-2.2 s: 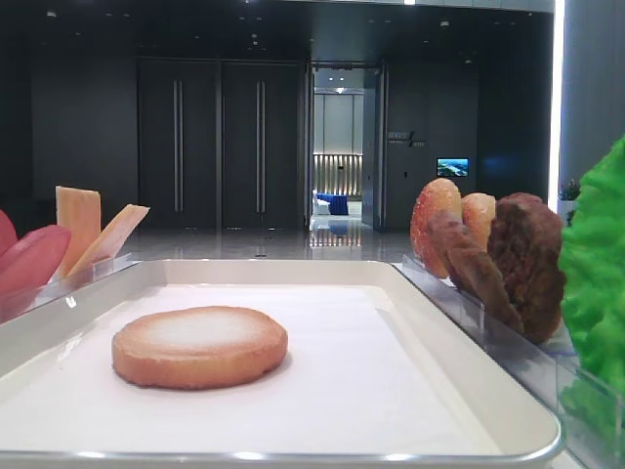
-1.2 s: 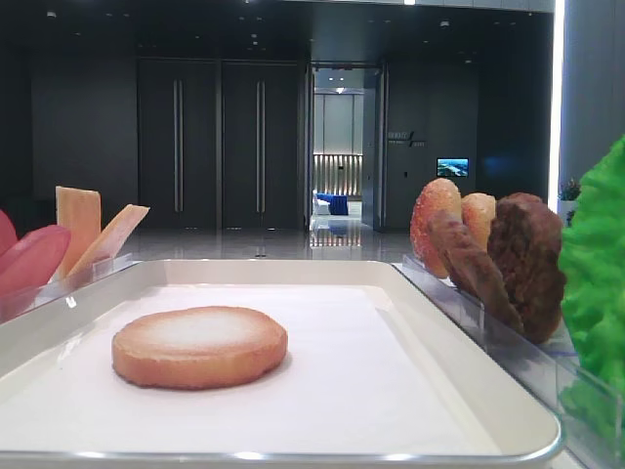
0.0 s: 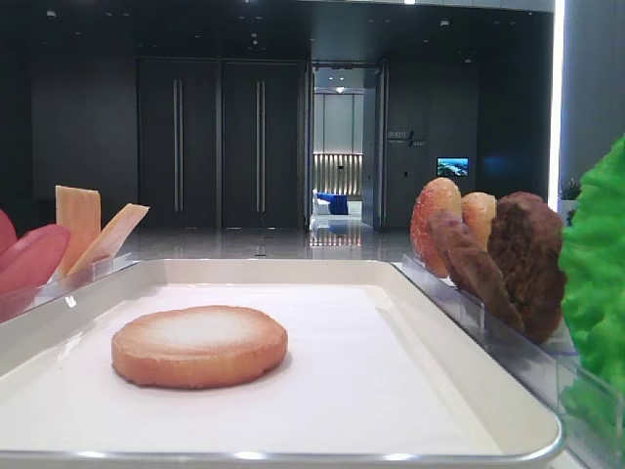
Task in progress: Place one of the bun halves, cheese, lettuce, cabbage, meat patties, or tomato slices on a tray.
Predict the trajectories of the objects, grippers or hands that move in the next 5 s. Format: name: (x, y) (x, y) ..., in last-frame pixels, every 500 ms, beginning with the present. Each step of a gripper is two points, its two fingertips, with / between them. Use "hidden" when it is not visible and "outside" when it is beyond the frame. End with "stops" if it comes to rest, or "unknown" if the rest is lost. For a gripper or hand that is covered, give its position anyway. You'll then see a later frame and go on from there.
green lettuce leaf: (617, 269) (617, 269) (617, 269) (617, 269) (617, 269) (613, 264) (587, 155) (448, 49) (253, 20) (179, 96) (144, 141)
robot's right gripper: outside outside (587, 119)/outside (532, 161)/outside (543, 207)/outside (579, 211)/(589, 212) (536, 60)/(546, 62) outside outside (112, 17)/(120, 24) (92, 80)/(100, 86)

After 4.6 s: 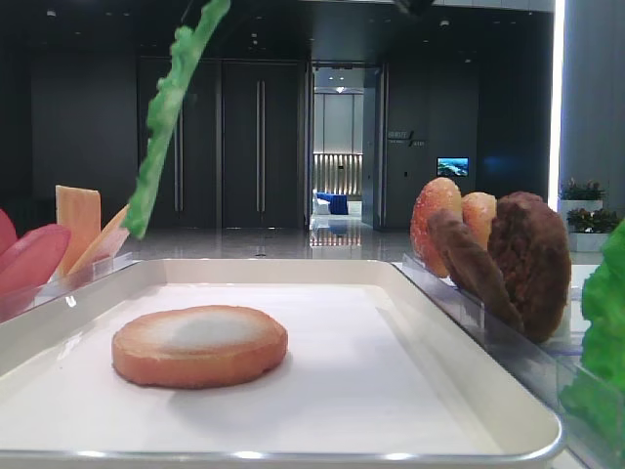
green lettuce leaf: (171, 112) (141, 145) (109, 174) (104, 208) (108, 246) (140, 292) (164, 327) stops
robot's right gripper: (108, 41)/(116, 47) (92, 79)/(100, 84) (56, 112)/(64, 118) (48, 133)/(55, 139) (51, 166)/(58, 171) (72, 175)/(148, 217) (171, 80)/(253, 134) (246, 77)/(332, 121) (384, 122)/(466, 143) outside outside

